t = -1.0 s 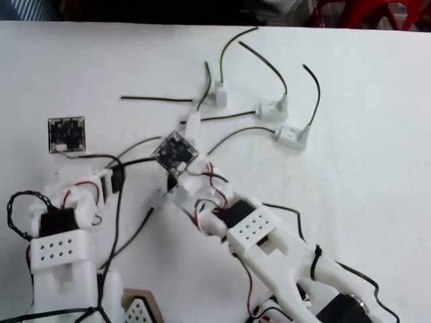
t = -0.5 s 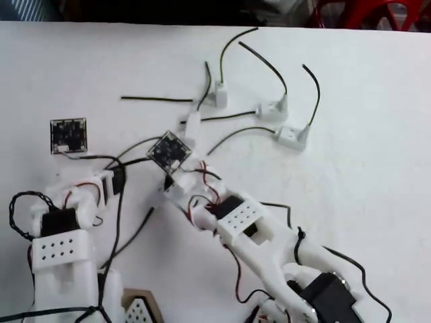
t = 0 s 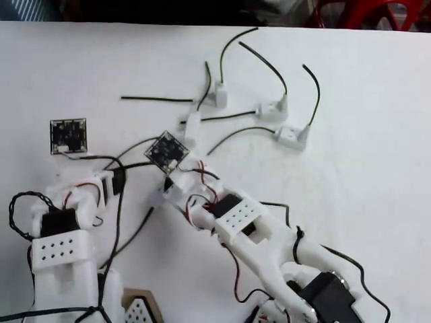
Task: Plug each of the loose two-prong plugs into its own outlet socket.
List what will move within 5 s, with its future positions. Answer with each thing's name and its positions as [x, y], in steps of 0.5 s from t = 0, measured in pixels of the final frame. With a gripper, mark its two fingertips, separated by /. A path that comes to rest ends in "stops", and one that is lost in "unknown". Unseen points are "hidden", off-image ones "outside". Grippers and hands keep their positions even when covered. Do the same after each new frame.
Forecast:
white outlet socket with wire: [164, 194] [164, 194] [164, 194] [163, 193] [164, 192] [168, 187] [172, 181] [181, 173] [208, 152] [219, 144] [219, 144]
white two-prong plug with wire: hidden hidden hidden hidden hidden hidden hidden [190, 161] [218, 143] [230, 136] [230, 137]
left gripper: [123, 169]/[104, 174] [123, 169]/[104, 174] [123, 169]/[104, 174] [123, 170]/[104, 174] [123, 170]/[104, 174] [122, 170]/[103, 175] [121, 170]/[101, 175] [120, 169]/[100, 175] [121, 169]/[97, 175] [125, 169]/[95, 176] [130, 170]/[93, 177]
right gripper: [166, 184]/[177, 177] [166, 184]/[176, 177] [166, 184]/[177, 177] [164, 183]/[176, 176] [166, 182]/[177, 175] [171, 177]/[182, 169] [176, 171]/[186, 164] [186, 163]/[197, 157] [219, 144]/[232, 138] [241, 149]/[255, 145] [257, 170]/[269, 168]

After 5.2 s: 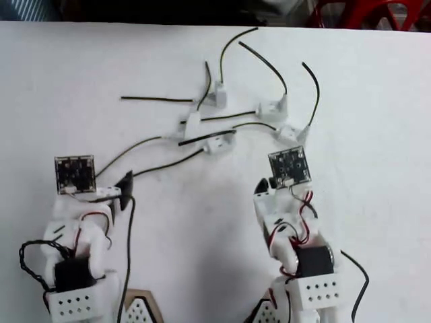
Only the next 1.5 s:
left gripper: [132, 170]/[92, 177] [154, 180]/[114, 184] [165, 205]/[139, 206] [166, 225]/[152, 224]
right gripper: [263, 178]/[274, 177] [262, 182]/[271, 182] [262, 212]/[270, 210] [262, 224]/[270, 222]

